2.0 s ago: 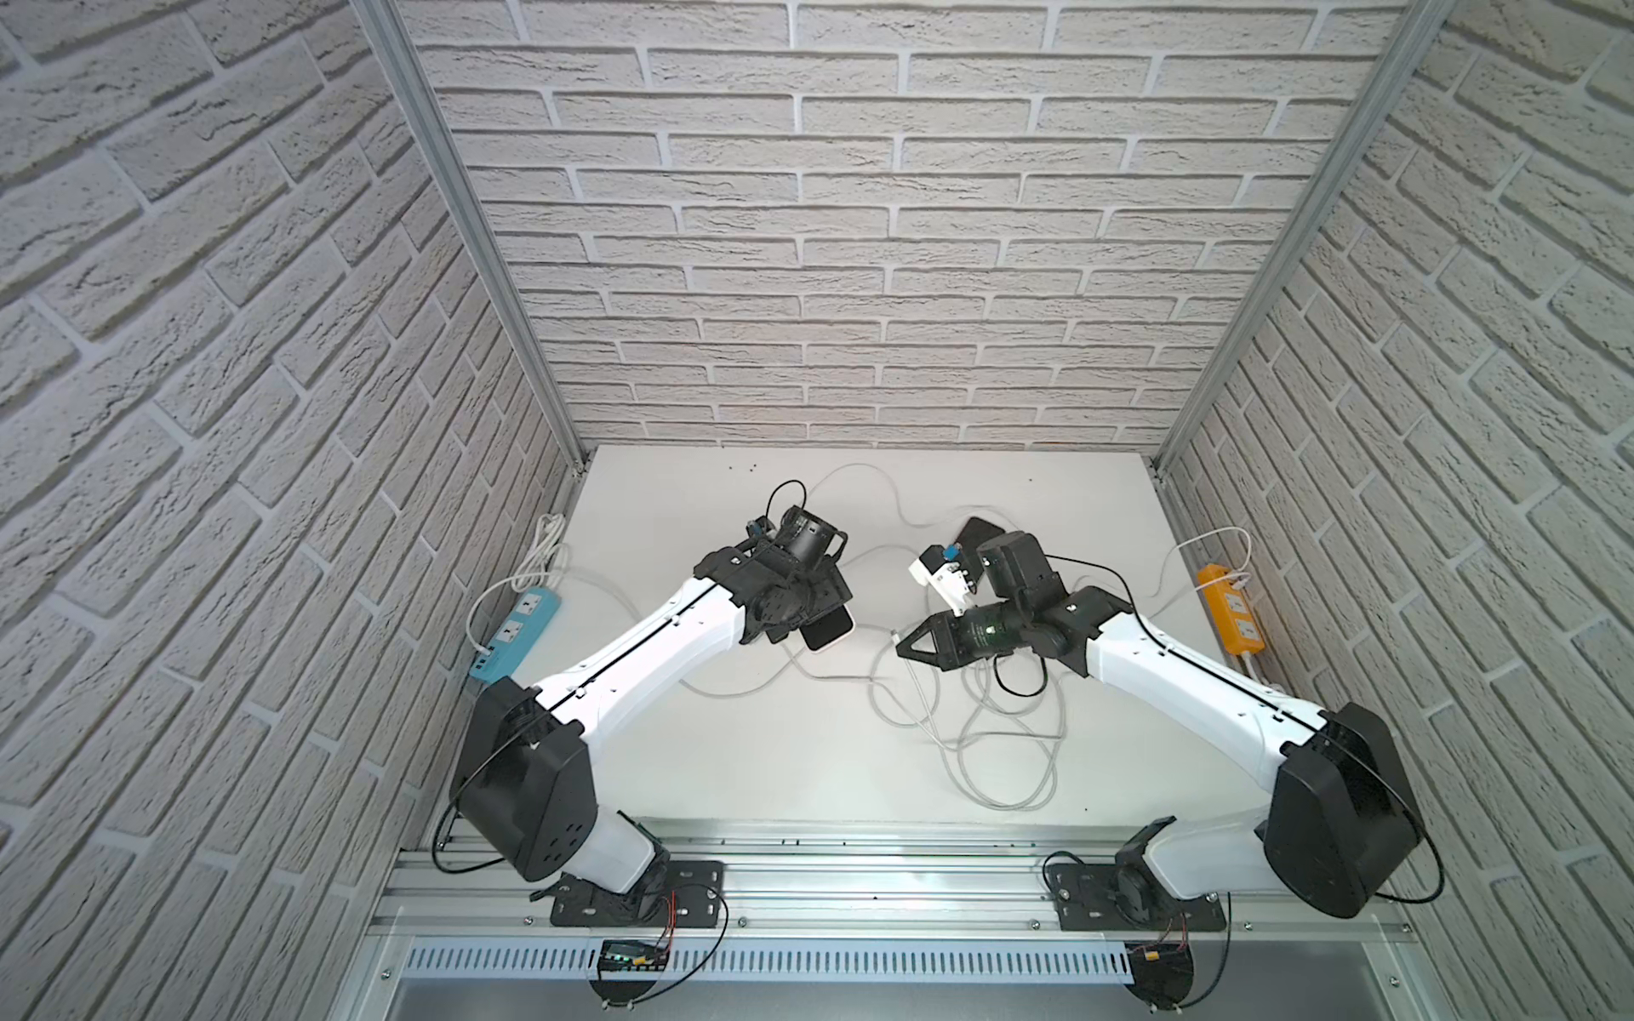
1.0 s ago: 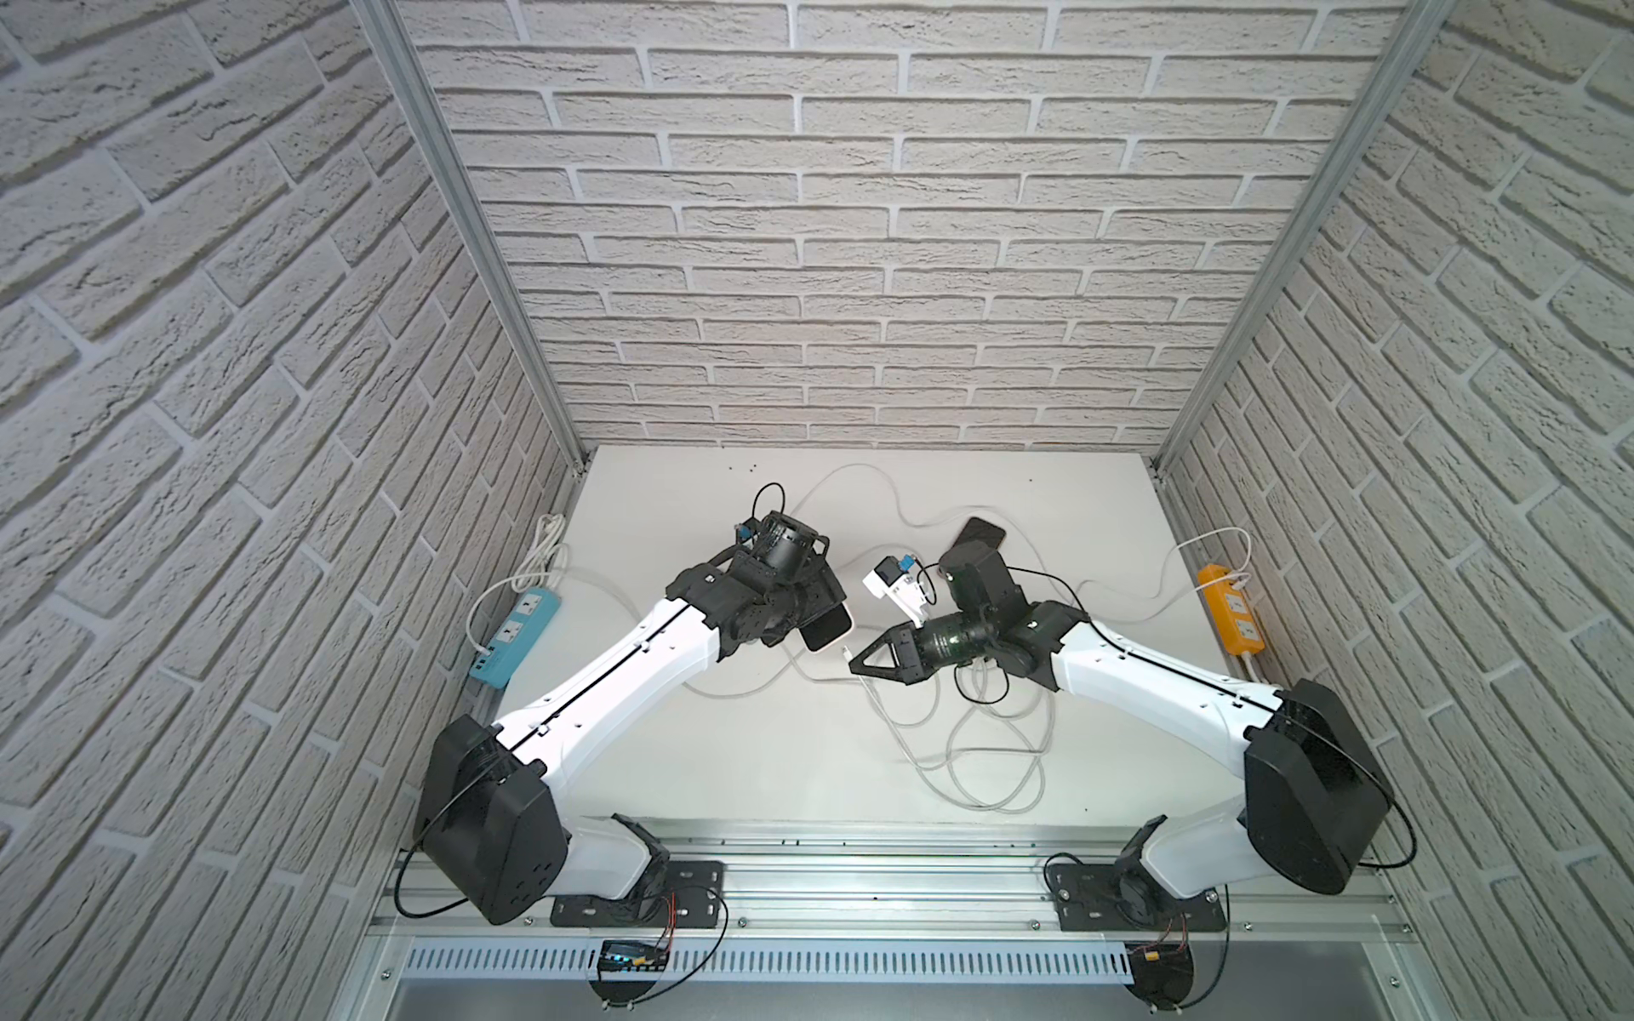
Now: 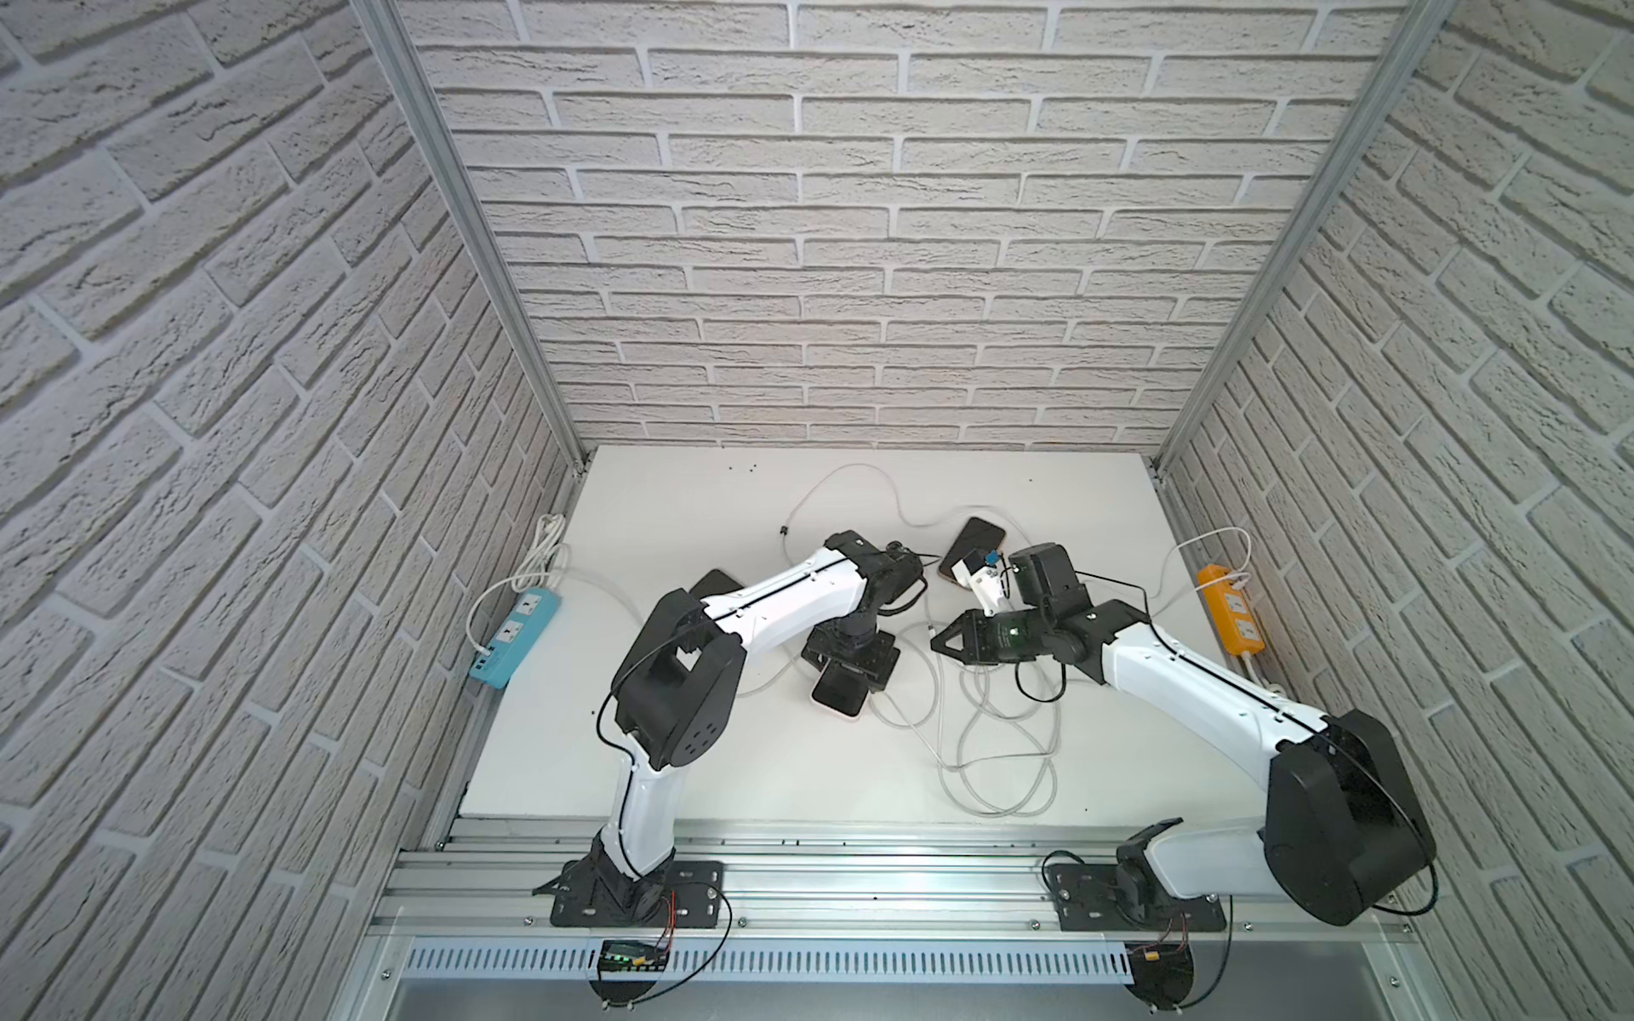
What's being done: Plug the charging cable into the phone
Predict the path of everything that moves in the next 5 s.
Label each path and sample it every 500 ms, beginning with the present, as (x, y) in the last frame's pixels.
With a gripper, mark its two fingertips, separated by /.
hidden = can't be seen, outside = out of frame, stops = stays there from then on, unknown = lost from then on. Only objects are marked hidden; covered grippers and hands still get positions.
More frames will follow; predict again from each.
left gripper: (820, 664)/(883, 687) (830, 656)/(858, 694) (809, 638)/(835, 674) (801, 610)/(830, 615) (812, 648)/(832, 676) (827, 651)/(860, 674) (827, 651)/(860, 674) (810, 672)/(842, 695) (793, 693)/(824, 716) (764, 696)/(795, 714) (759, 685)/(792, 698)
right gripper: (929, 641)/(932, 648) (942, 641)/(945, 648) (942, 641)/(945, 648) (943, 642)/(945, 650) (947, 648)/(950, 656) (950, 651)/(952, 659) (952, 656)/(955, 664) stops

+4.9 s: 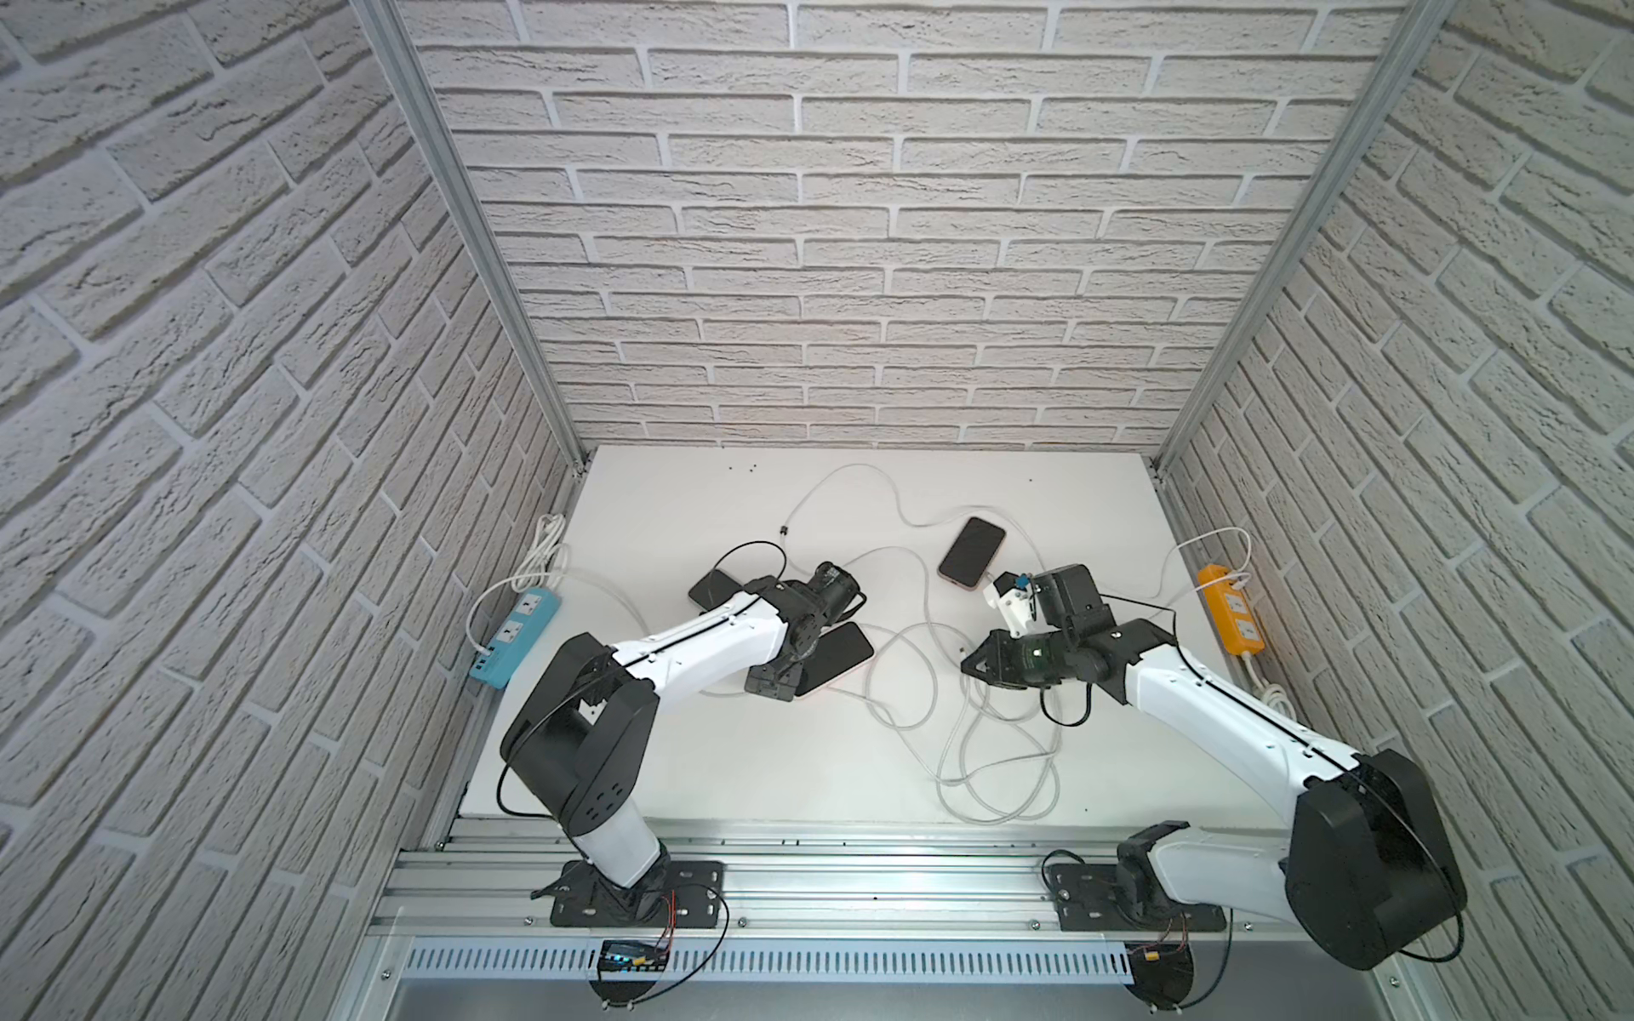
black phone with white edge: (825, 659) (825, 659) (825, 659) (809, 635) (800, 621) (802, 623) (802, 623) (802, 623) (802, 623) (802, 623) (795, 598)
left gripper: (753, 684)/(786, 697) (797, 689)/(830, 704) (785, 698)/(818, 711) (752, 658)/(784, 674) (743, 626)/(774, 646) (754, 624)/(785, 646) (761, 638)/(792, 656) (761, 633)/(793, 651) (769, 633)/(807, 612) (778, 637)/(809, 607) (775, 615)/(807, 580)

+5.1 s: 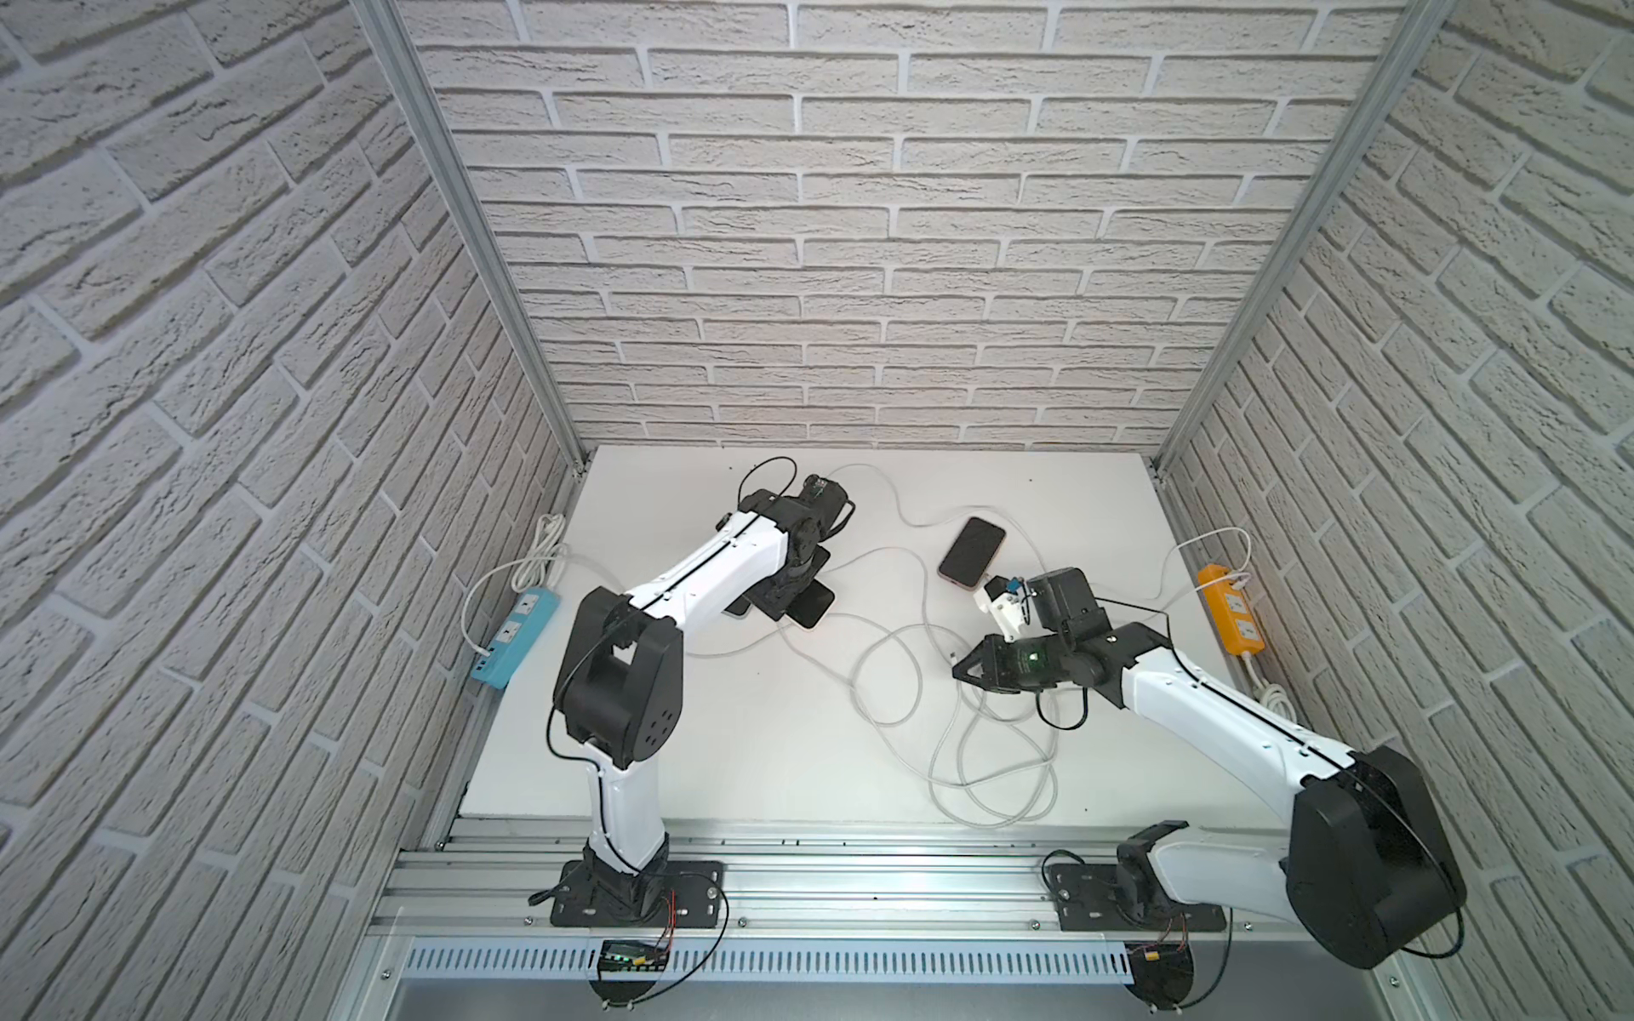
black phone with white edge: (794, 592) (812, 592) (835, 605) stops
left gripper: (774, 610)/(807, 574) (789, 607)/(832, 574) (807, 615)/(855, 585) stops
right gripper: (952, 669)/(955, 676) (896, 682)/(899, 689) (876, 684)/(878, 692) (860, 671)/(863, 679) (860, 671)/(863, 679) (866, 679)/(868, 687) (868, 676)/(870, 684) (866, 674)/(868, 682) stops

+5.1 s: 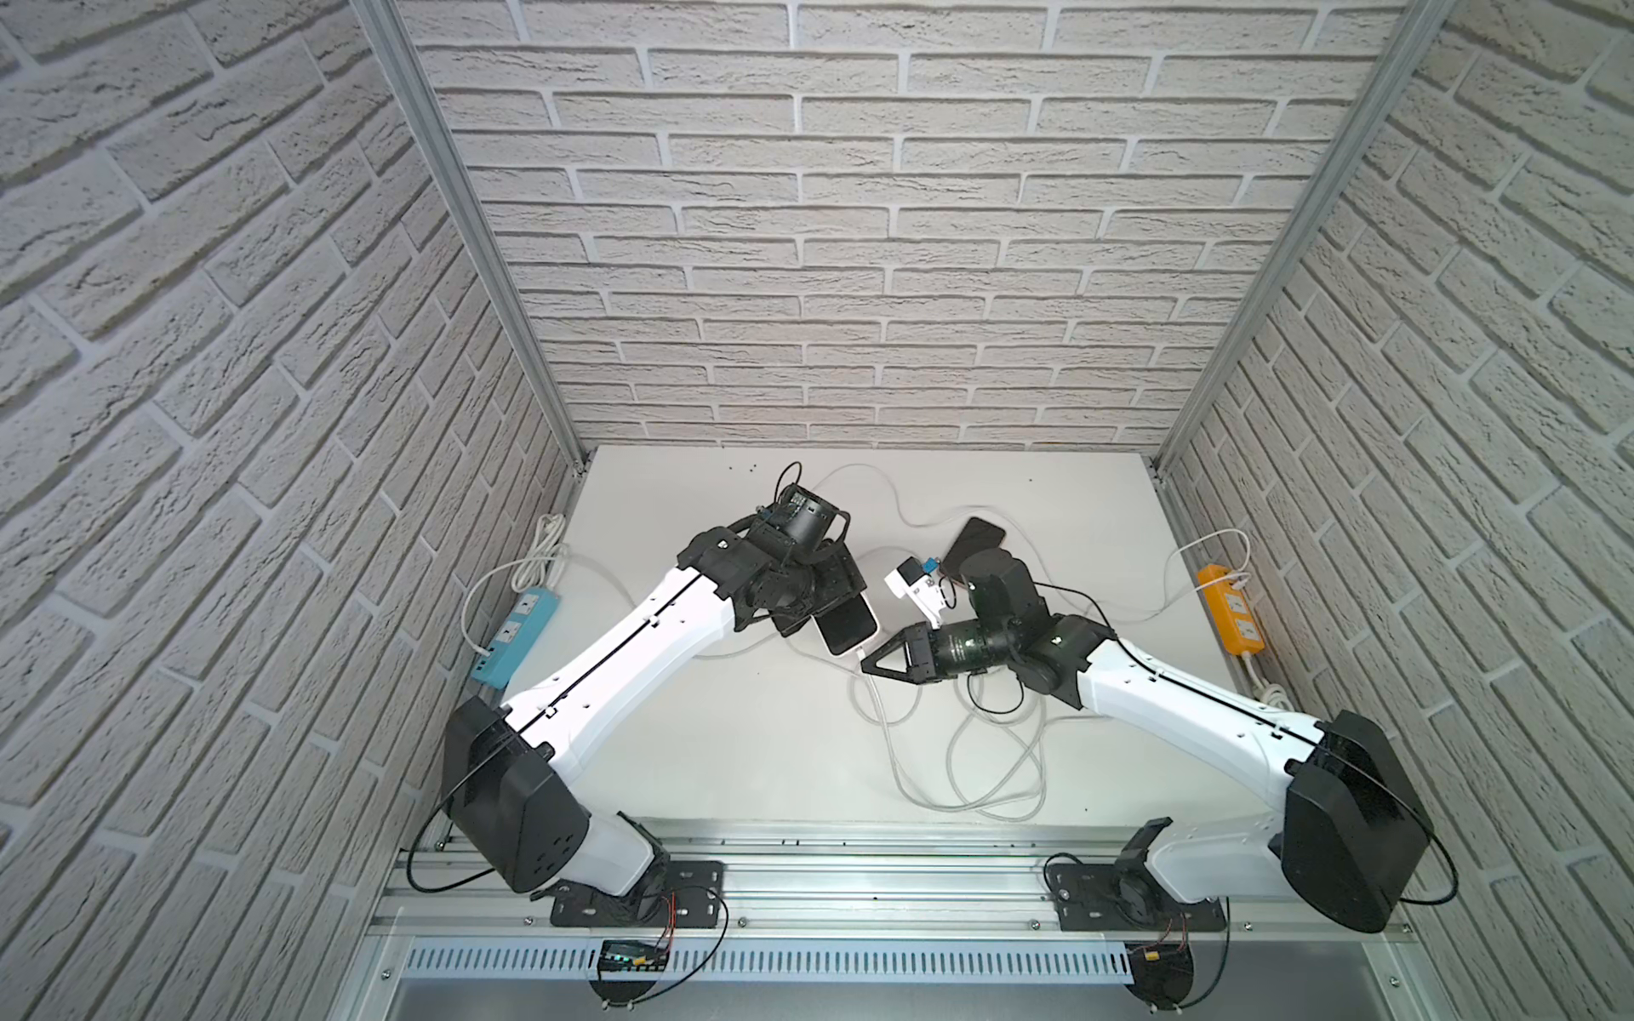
black phone with white edge: (835, 607) (835, 604) (835, 608) (824, 629) (769, 622) stops
phone in pink case: (970, 551) (970, 551) (970, 551) (970, 551) (970, 551) (970, 551) (970, 551) (970, 551) (970, 551) (960, 546) (912, 549)
left gripper: (807, 618)/(855, 587) (807, 615)/(856, 585) (806, 617)/(858, 590) (794, 633)/(850, 610) (741, 631)/(795, 599) (724, 624)/(791, 590) (715, 623)/(798, 587) (702, 646)/(789, 605) (700, 664)/(789, 621) (703, 662)/(789, 617) (731, 621)/(799, 589)
right gripper: (860, 664)/(863, 671) (862, 660)/(865, 668) (858, 648)/(861, 657) (874, 617)/(878, 629) (941, 616)/(950, 634) (968, 587)/(989, 607) (976, 554)/(1015, 575) (943, 539)/(1019, 560) (935, 544)/(1005, 566) (930, 543)/(987, 556) (890, 555)/(937, 548)

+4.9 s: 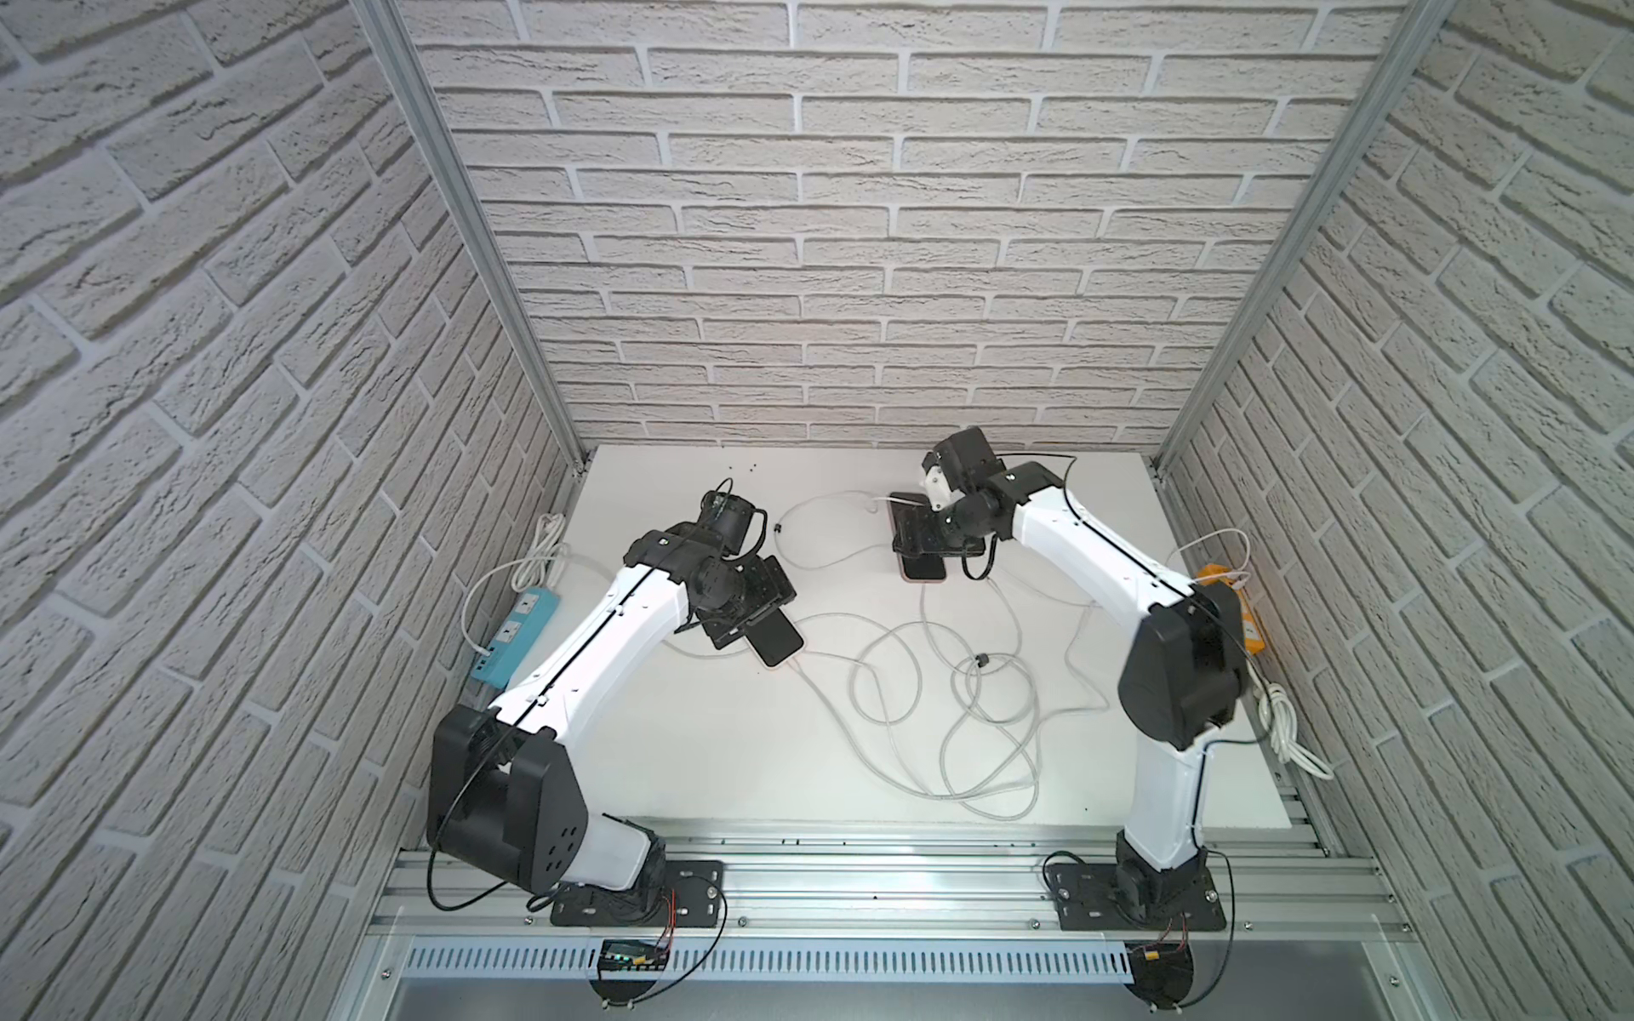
phone in pink case: (917, 536) (896, 600) (919, 627) (917, 668) (899, 662) (880, 644) (864, 642) (823, 647) (779, 659) stops
left gripper: (715, 643)/(792, 595) (794, 531)/(827, 564) (803, 550)/(830, 586) (811, 559)/(835, 594) (831, 602)/(854, 605) (844, 630)/(866, 610) (833, 633)/(855, 612) (793, 643)/(816, 619) (751, 656)/(774, 630) stops
right gripper: (894, 541)/(942, 536) (876, 610)/(917, 597) (899, 638)/(939, 620) (901, 682)/(937, 656) (885, 680)/(921, 655) (868, 662)/(905, 642) (862, 650)/(902, 643) (890, 619)/(928, 637) (956, 570)/(998, 578) (978, 576)/(1025, 571) (978, 585)/(1017, 585)

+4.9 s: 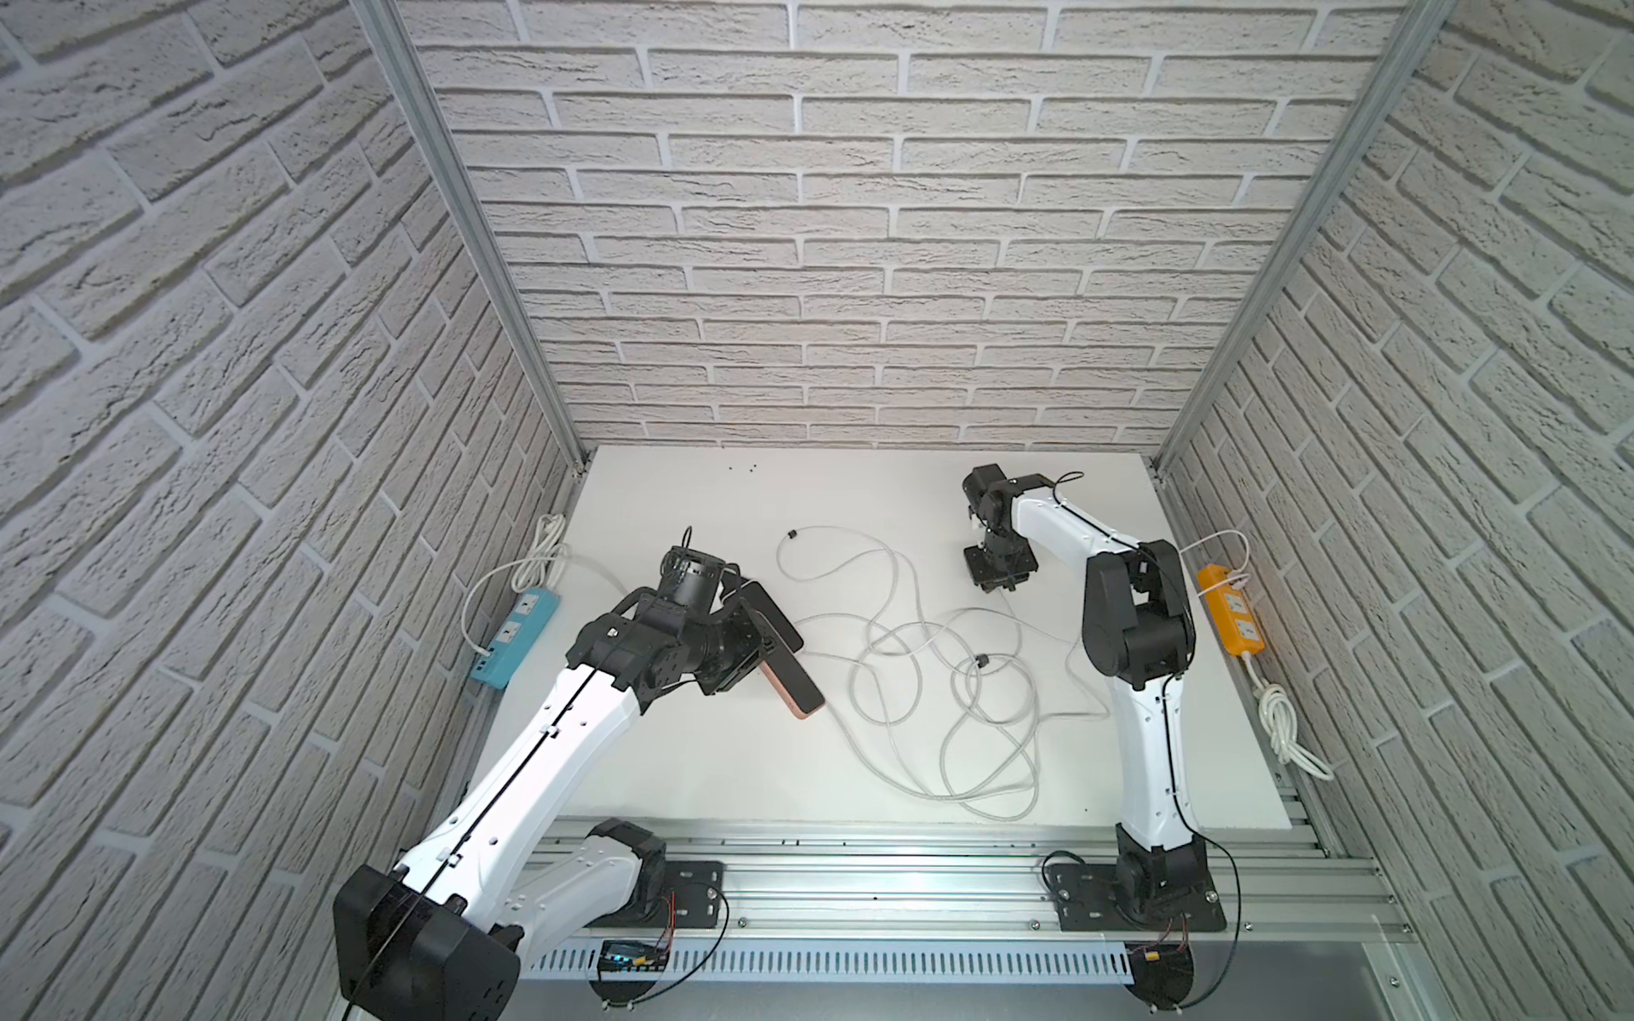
phone in pink case: (781, 666) (781, 666) (779, 664) (767, 581) (801, 524) (817, 508) (819, 511) (814, 513) stops
white charging cable: (983, 653) (983, 653) (978, 651) (962, 654) (954, 677) (950, 679) (950, 676) (950, 676) (957, 674) stops
left gripper: (753, 664)/(776, 638) (753, 664)/(776, 638) (751, 661)/(774, 636) (744, 591)/(761, 568) (779, 528)/(796, 505) (797, 508)/(820, 485) (799, 511)/(824, 488) (794, 513)/(817, 490) stops
right gripper: (978, 585)/(1019, 585) (983, 587)/(1006, 587) (957, 569)/(965, 577) (907, 556)/(909, 564) (889, 619)/(892, 627) (873, 625)/(875, 632) (870, 617)/(873, 625) (871, 609)/(873, 616) (909, 587)/(913, 595) (947, 566)/(952, 574) (941, 561)/(944, 568)

